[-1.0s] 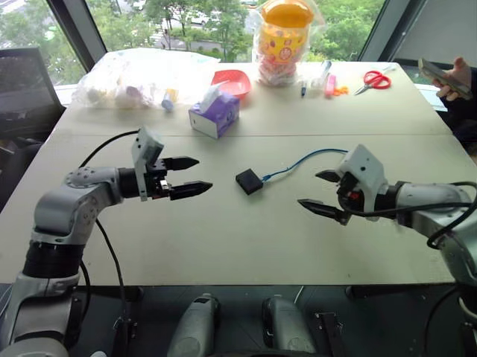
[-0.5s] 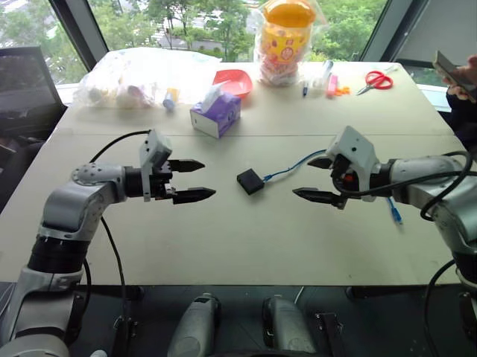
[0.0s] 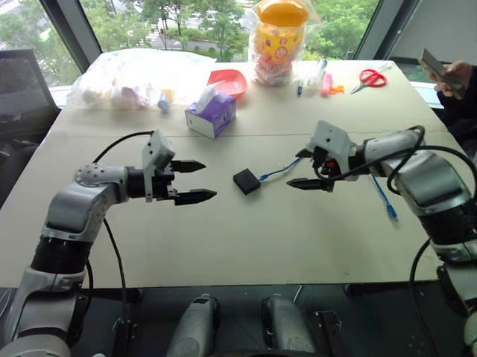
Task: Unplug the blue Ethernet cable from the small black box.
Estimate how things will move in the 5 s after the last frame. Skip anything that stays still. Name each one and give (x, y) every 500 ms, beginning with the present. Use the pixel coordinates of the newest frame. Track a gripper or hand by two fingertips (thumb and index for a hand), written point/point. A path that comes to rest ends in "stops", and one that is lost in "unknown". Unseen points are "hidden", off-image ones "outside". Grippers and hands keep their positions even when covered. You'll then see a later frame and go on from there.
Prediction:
small black box: (249, 181) (244, 181) (238, 179) (238, 160) (233, 148) (230, 158) (227, 168) (224, 168) (223, 167) (222, 164) (226, 169)
blue Ethernet cable: (338, 160) (338, 160) (332, 165) (331, 167) (328, 174) (327, 177) (327, 179) (327, 181) (328, 182) (329, 182) (332, 183)
smartphone: (442, 74) (438, 71) (429, 70) (434, 71) (437, 72) (440, 73) (442, 73) (441, 73) stops
left gripper: (206, 166)/(218, 193) (205, 168)/(217, 196) (197, 170)/(211, 198) (211, 153)/(225, 174) (227, 149)/(238, 166) (229, 155)/(234, 170) (231, 162)/(231, 175) (228, 161)/(227, 174) (228, 159)/(226, 172) (227, 157)/(225, 170) (230, 161)/(228, 174)
right gripper: (295, 155)/(285, 183) (262, 163)/(258, 187) (254, 179)/(253, 184) (253, 164)/(253, 168) (249, 149)/(247, 158) (243, 152)/(236, 172) (237, 155)/(224, 185) (238, 170)/(229, 190) (239, 171)/(235, 182) (238, 171)/(238, 176) (243, 174)/(242, 181)
human hand: (443, 72)/(430, 76) (438, 64)/(425, 74) (428, 62)/(417, 73) (434, 63)/(422, 74) (437, 64)/(425, 75) (440, 66)/(428, 76) (444, 67)/(430, 77) (442, 66)/(430, 77) (440, 65)/(428, 76) stops

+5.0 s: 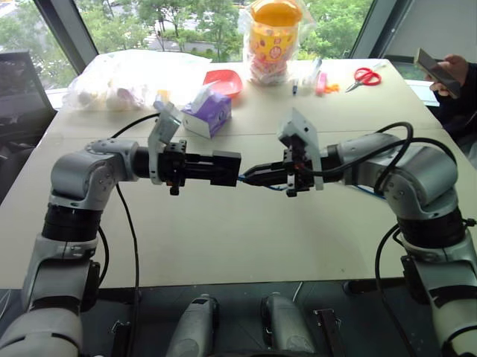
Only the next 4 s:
small black box: (226, 169) (223, 162) (224, 168) (222, 168) (218, 171) (209, 179) (228, 171) (234, 175) (238, 178)
blue Ethernet cable: (332, 183) (330, 178) (332, 181) (331, 183) (333, 186) (345, 186) (357, 181) stops
left gripper: (230, 161)/(228, 174) (227, 154)/(226, 167) (228, 161)/(227, 174) (227, 160)/(225, 174) (223, 163)/(221, 176) (215, 172)/(213, 184) (233, 165)/(234, 177) (238, 169)/(243, 182) (233, 170)/(248, 189)
right gripper: (243, 174)/(242, 181) (239, 177)/(232, 196) (243, 167)/(237, 182) (239, 173)/(237, 180) (243, 176)/(240, 181) (267, 173)/(265, 179) (285, 154)/(282, 160) (299, 166)/(281, 177) (308, 171)/(284, 183)

